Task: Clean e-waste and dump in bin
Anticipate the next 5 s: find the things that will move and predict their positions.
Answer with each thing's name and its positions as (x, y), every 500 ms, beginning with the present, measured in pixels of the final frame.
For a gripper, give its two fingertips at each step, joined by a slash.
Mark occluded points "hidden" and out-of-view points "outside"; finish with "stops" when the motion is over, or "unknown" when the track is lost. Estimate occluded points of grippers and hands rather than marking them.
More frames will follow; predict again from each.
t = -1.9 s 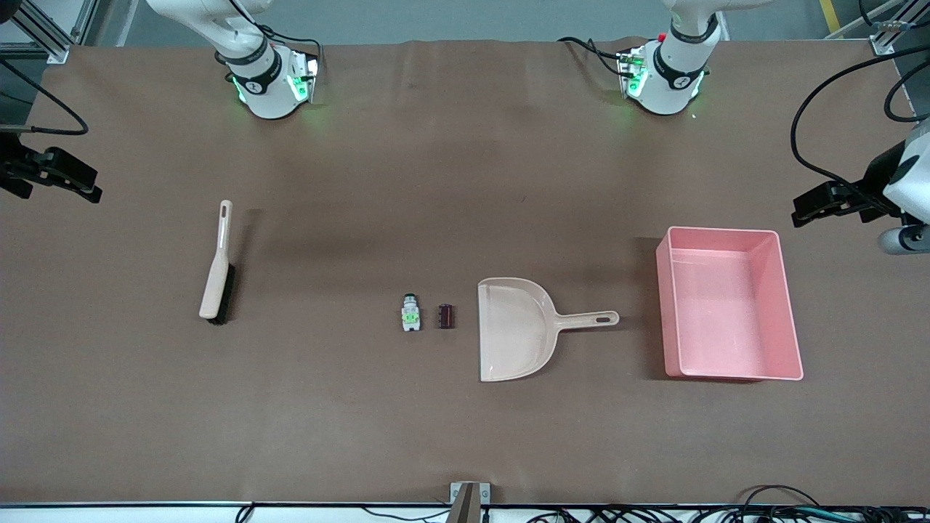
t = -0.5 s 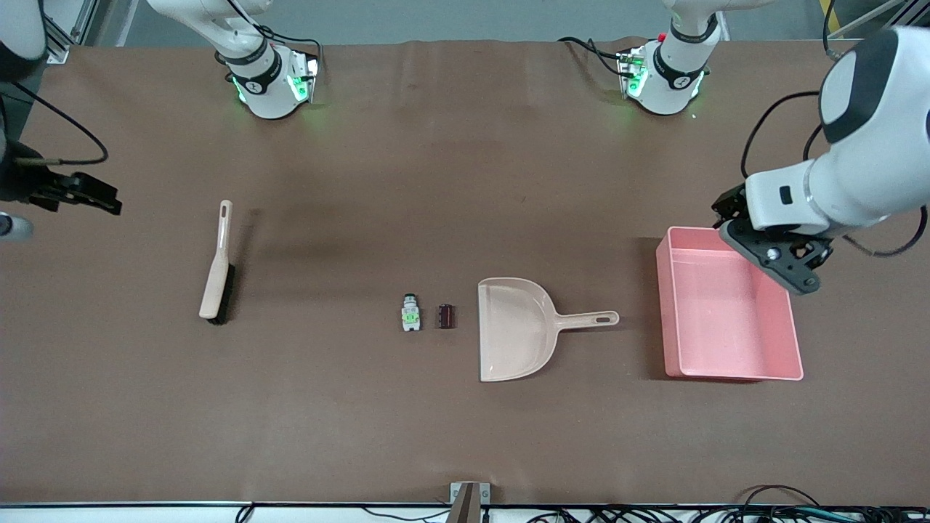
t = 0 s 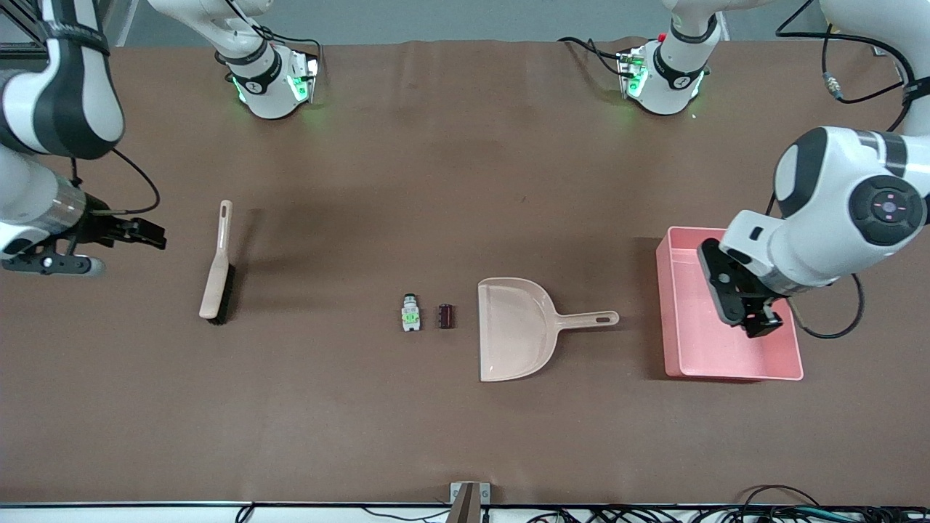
beige hand brush: (219, 270) (219, 270) (219, 270) (219, 270) (220, 270) (227, 270) (248, 270) (286, 268) (327, 262) (365, 269) (396, 275)
robot's left gripper: (718, 276)/(735, 323) (654, 262)/(654, 309) (622, 279)/(619, 322) (594, 300)/(591, 341) (593, 301)/(590, 341) (573, 294)/(569, 333) (572, 303)/(569, 332) (574, 309)/(571, 335) stops
robot's right gripper: (115, 243)/(162, 244) (166, 259)/(207, 260) (187, 269)/(226, 270) (197, 271)/(234, 271) (206, 272)/(230, 273) (214, 273)/(231, 273) (234, 277)/(252, 276) (278, 272)/(295, 271) (320, 265)/(336, 265) (357, 270)/(373, 271) (387, 277)/(403, 279)

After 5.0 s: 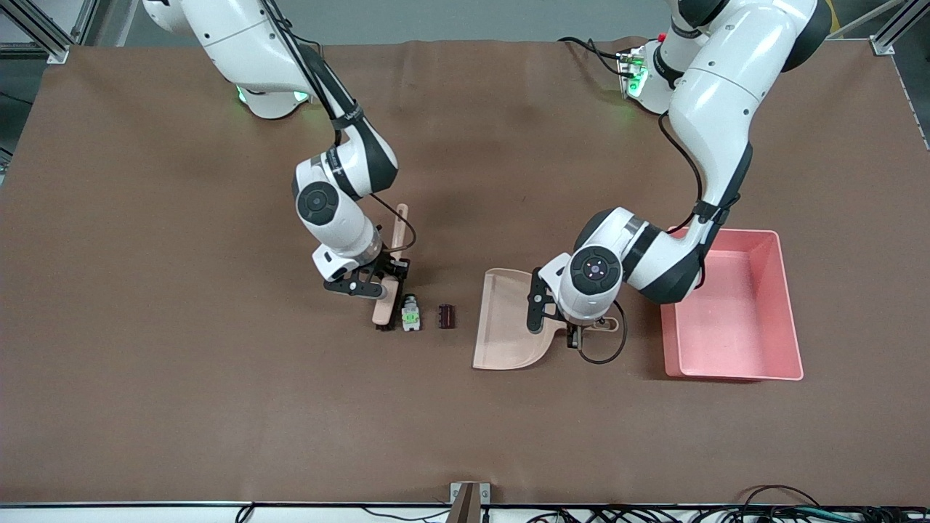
beige hand brush: (394, 275) (420, 283) (443, 284) (463, 281) (476, 278) (484, 274) (490, 269) (459, 277) (362, 301) (267, 301) (237, 285)
beige dustpan: (525, 321) (525, 321) (525, 321) (525, 321) (525, 321) (525, 321) (526, 321) (530, 322) (536, 328) (552, 334) (607, 315)
white and green electronic part: (411, 312) (431, 321) (452, 323) (471, 322) (486, 318) (499, 312) (512, 306) (521, 306) (525, 312) (540, 317) (594, 298)
dark cylindrical capacitor: (446, 317) (453, 317) (468, 316) (491, 314) (524, 313) (534, 311) (534, 309) (535, 311) (537, 320) (553, 325) (609, 305)
robot's left gripper: (573, 317)/(572, 331) (574, 317)/(573, 331) (574, 316)/(573, 331) (574, 316)/(573, 330) (574, 316)/(574, 330) (575, 316)/(574, 330) (575, 316)/(574, 330) (578, 316)/(578, 330) (583, 320)/(584, 335) (603, 322)/(605, 337) (648, 300)/(651, 316)
robot's right gripper: (385, 276)/(401, 278) (412, 285)/(428, 288) (433, 288)/(449, 289) (456, 282)/(473, 283) (470, 276)/(487, 276) (484, 267)/(501, 266) (495, 260)/(512, 256) (455, 279)/(473, 277) (352, 305)/(372, 304) (252, 303)/(272, 303) (219, 286)/(237, 286)

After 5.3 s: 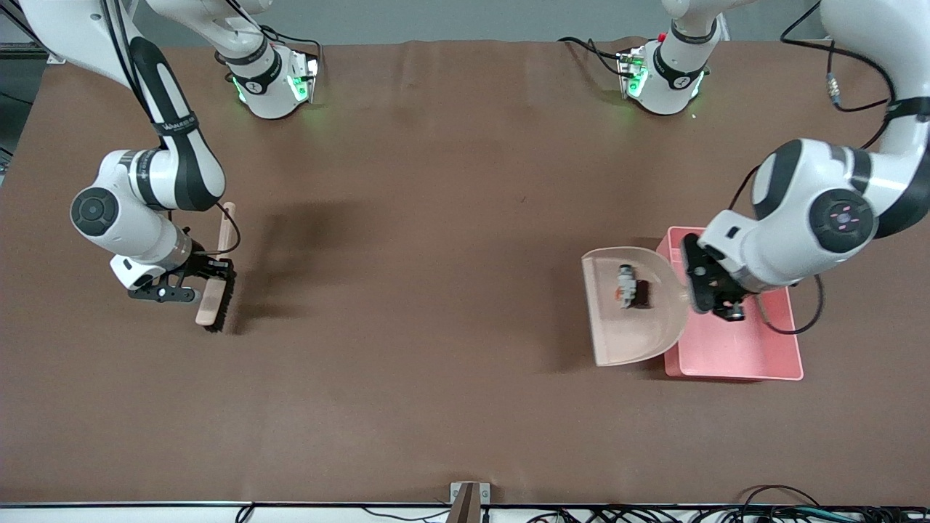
beige dustpan: (641, 304) (727, 282) (768, 268) (786, 267) (798, 267) (789, 271) (722, 279) (615, 285) (585, 285) (561, 292) (546, 292)
white and green electronic part: (626, 286) (710, 264) (751, 251) (756, 250) (729, 256) (680, 266) stops
dark cylindrical capacitor: (642, 293) (730, 273) (782, 264) (778, 260) (748, 266) (707, 285) (712, 295) (715, 291) (710, 269) (706, 254) hidden
robot's left gripper: (700, 286)/(704, 303) (796, 266)/(799, 282) (837, 258)/(840, 274) (865, 252)/(867, 268) (876, 251)/(880, 268) (878, 252)/(881, 269) (784, 264)/(789, 281) (672, 270)/(674, 286) (635, 275)/(634, 290) (606, 281)/(606, 295) (592, 281)/(592, 295)
robot's right gripper: (211, 277)/(228, 278) (210, 273)/(227, 274) (215, 271)/(232, 272) (202, 277)/(231, 279) (169, 281)/(211, 283) (119, 268)/(168, 269) (73, 235)/(129, 235) (25, 205)/(87, 206) (19, 201)/(83, 201) (31, 202)/(95, 200) (44, 202)/(108, 199)

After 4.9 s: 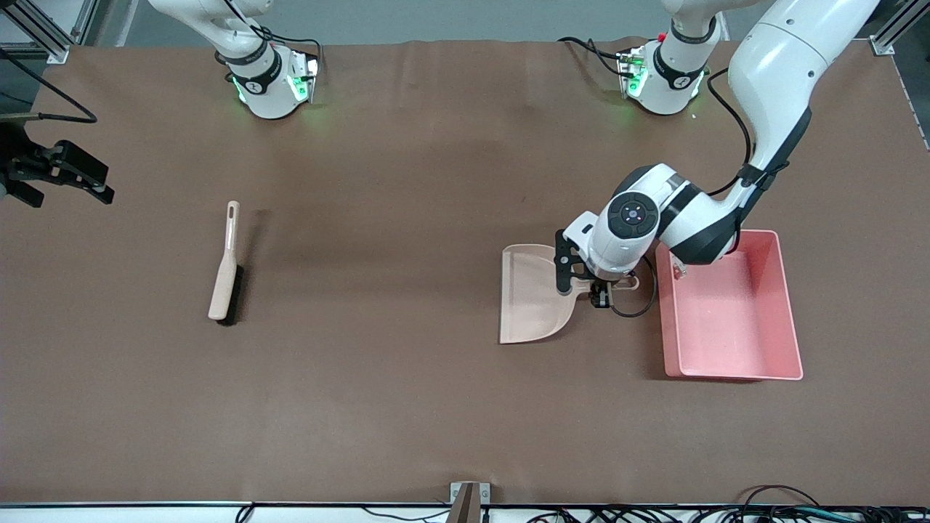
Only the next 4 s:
robot's left gripper: (592, 281)/(593, 295) (587, 283)/(588, 298) (587, 282)/(591, 321) (612, 299)/(636, 340) (631, 266)/(687, 286) (705, 248)/(767, 252) (745, 231)/(809, 235) (749, 235)/(810, 237) (756, 221)/(815, 222)

